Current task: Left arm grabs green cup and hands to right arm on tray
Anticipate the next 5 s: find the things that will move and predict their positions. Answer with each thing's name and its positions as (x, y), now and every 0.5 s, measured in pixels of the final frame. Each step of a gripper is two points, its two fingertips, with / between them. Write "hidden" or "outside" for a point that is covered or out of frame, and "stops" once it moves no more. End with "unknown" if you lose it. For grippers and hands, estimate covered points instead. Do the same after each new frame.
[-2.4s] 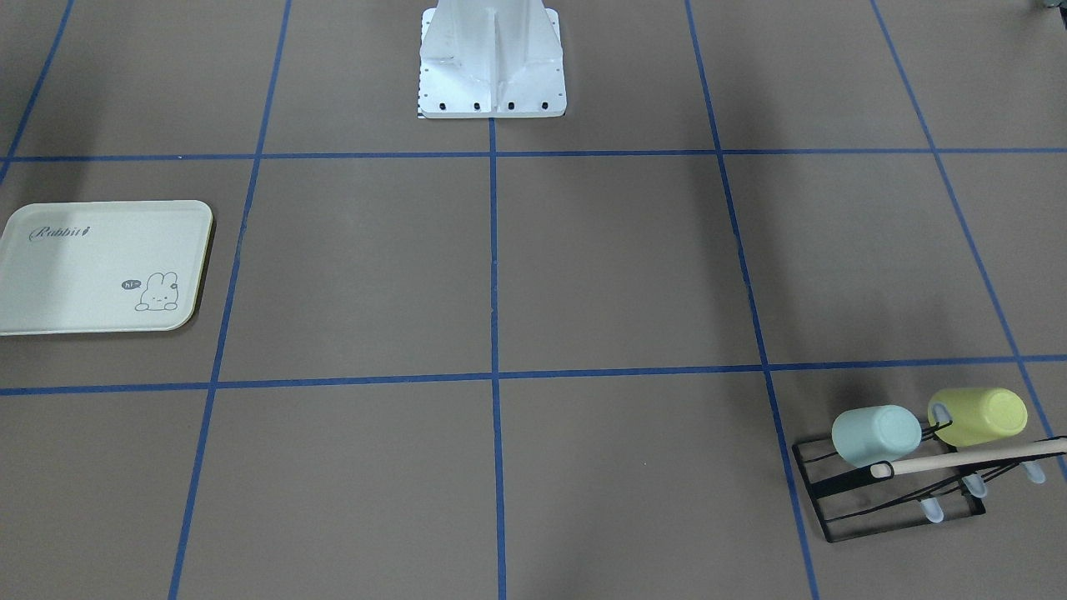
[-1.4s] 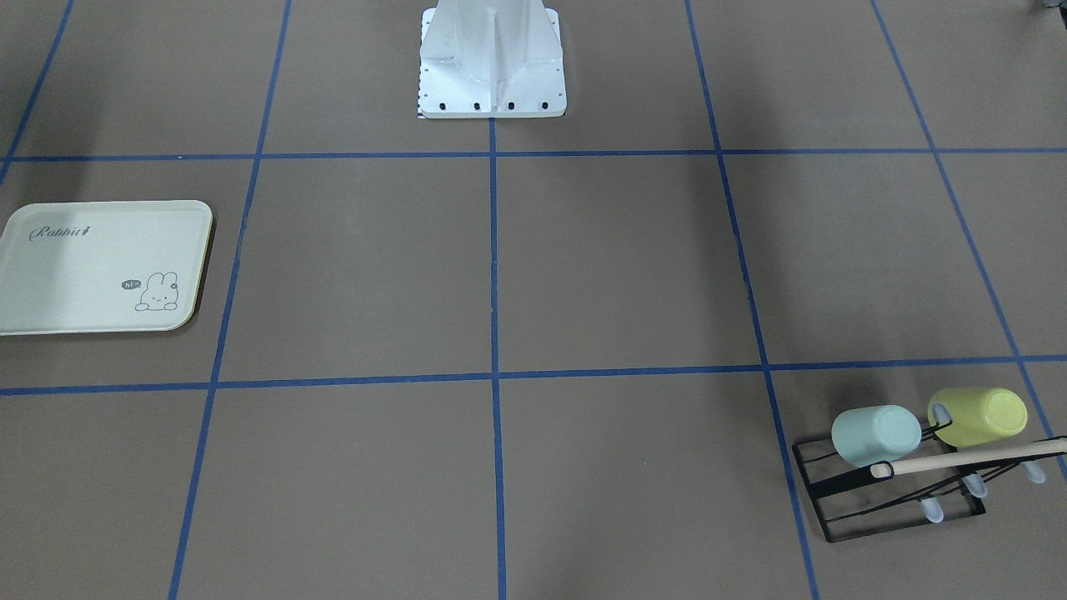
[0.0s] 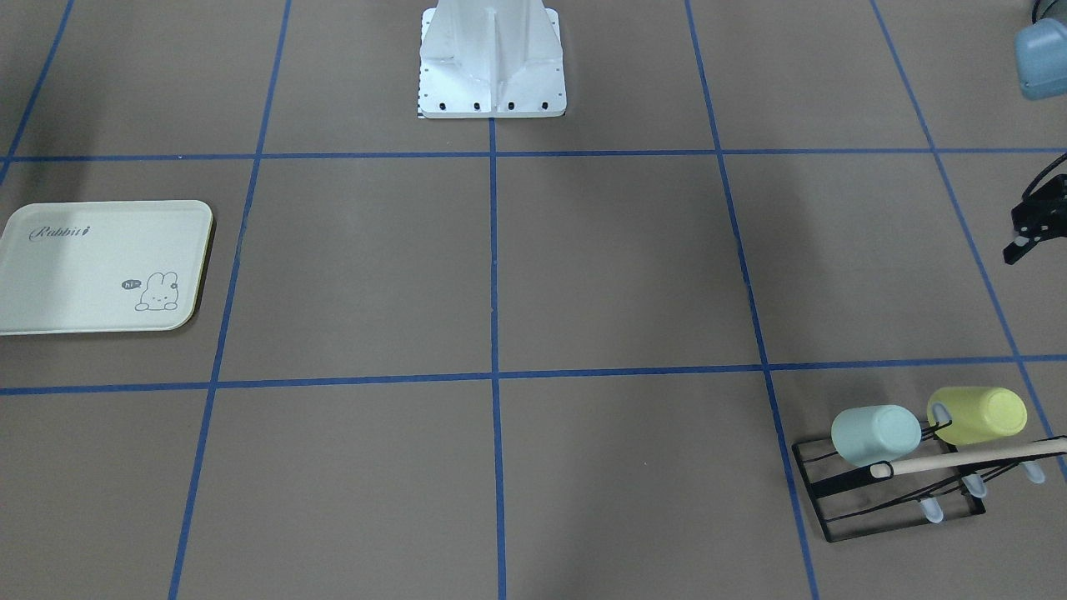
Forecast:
pale green cup: (875, 435) (875, 435) (875, 435) (875, 435) (875, 435) (875, 435) (875, 435) (875, 435) (876, 435) (890, 433) (905, 432)
robot's left gripper: outside/(1013, 260) (1031, 329)/(953, 307) (988, 366)/(914, 344) (941, 396)/(868, 383) (931, 423)/(855, 416) (921, 427)/(846, 422) (923, 427)/(849, 420) (923, 428)/(851, 421) (913, 429)/(857, 424) (914, 429)/(861, 424) (937, 425)/(882, 419)

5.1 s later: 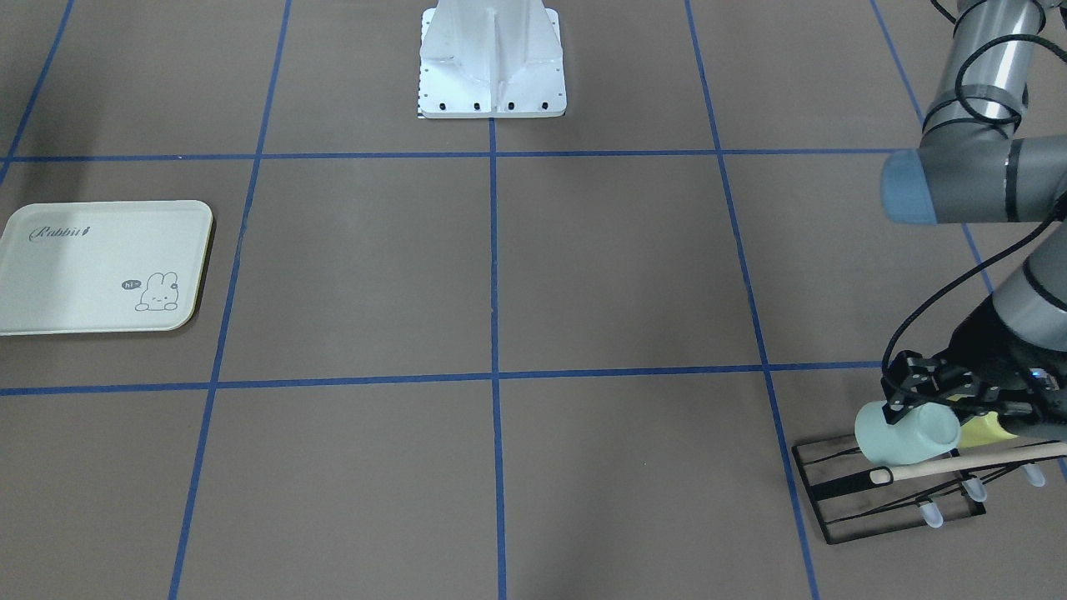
pale green cup: (907, 432) (930, 367) (890, 346) (844, 330) (797, 313) (716, 268) (635, 224) (588, 174) (549, 124) (509, 73) (502, 62)
robot's left gripper: (945, 421)/(890, 415) (973, 357)/(916, 350) (965, 324)/(910, 318) (904, 319)/(857, 315) (819, 292)/(787, 287) (710, 243)/(686, 235) (655, 209)/(631, 197) (603, 168)/(579, 152) (565, 101)/(542, 77) (536, 71)/(512, 46) (535, 66)/(511, 42)
robot's right gripper: outside outside outside outside outside (70, 208)/(32, 232) (113, 187)/(80, 222) (185, 146)/(162, 194) (235, 80)/(234, 147) (290, 20)/(301, 95) outside/(344, 57)

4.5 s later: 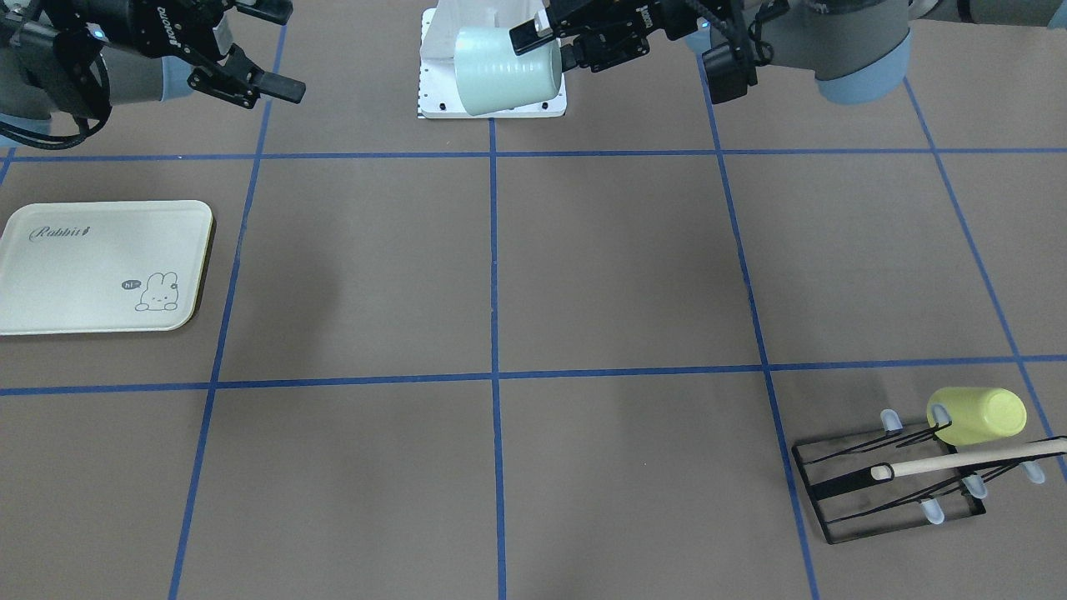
pale green cup: (507, 70) (502, 62) (497, 53) (488, 41) (478, 29) (471, 20) (470, 20) (470, 25) (464, 32) (450, 64) (431, 109)
robot's left gripper: (536, 71)/(512, 46) (535, 66)/(511, 42) (525, 54)/(500, 29) (512, 33)/(487, 6) (505, 25)/outside (504, 24)/outside (502, 24)/outside (502, 23)/outside (502, 24)/outside (518, 35)/outside (531, 57)/(492, 5)
robot's right gripper: (292, 18)/(304, 93) outside/(347, 55) outside/(381, 37) outside/(390, 34) outside/(403, 29) outside/(424, 23) outside/(433, 30) outside/(448, 25) outside/(454, 18) (444, 10)/(444, 13) (418, 67)/(419, 70)

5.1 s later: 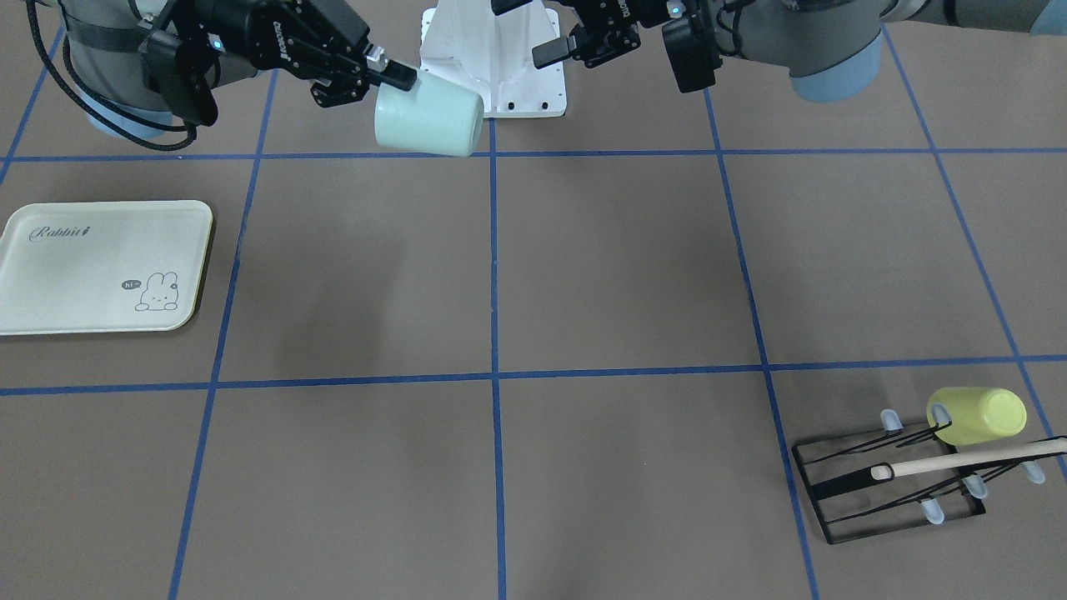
pale green cup: (429, 115) (335, 179) (241, 244) (177, 248) (118, 239) (59, 231) (57, 245) stops
robot's left gripper: (532, 61)/(493, 10) (559, 120)/(517, 81) (634, 206)/(581, 180) (774, 262)/(715, 241) (967, 276)/(901, 253) outside/(1042, 229) outside outside outside outside outside
robot's right gripper: (414, 86)/(414, 88) (350, 201)/(349, 202) (258, 245)/(256, 246) (162, 205)/(160, 205) (100, 183)/(97, 182) (86, 219)/(83, 219) (82, 249)/(80, 249) (105, 249)/(74, 250) (59, 228)/outside outside outside

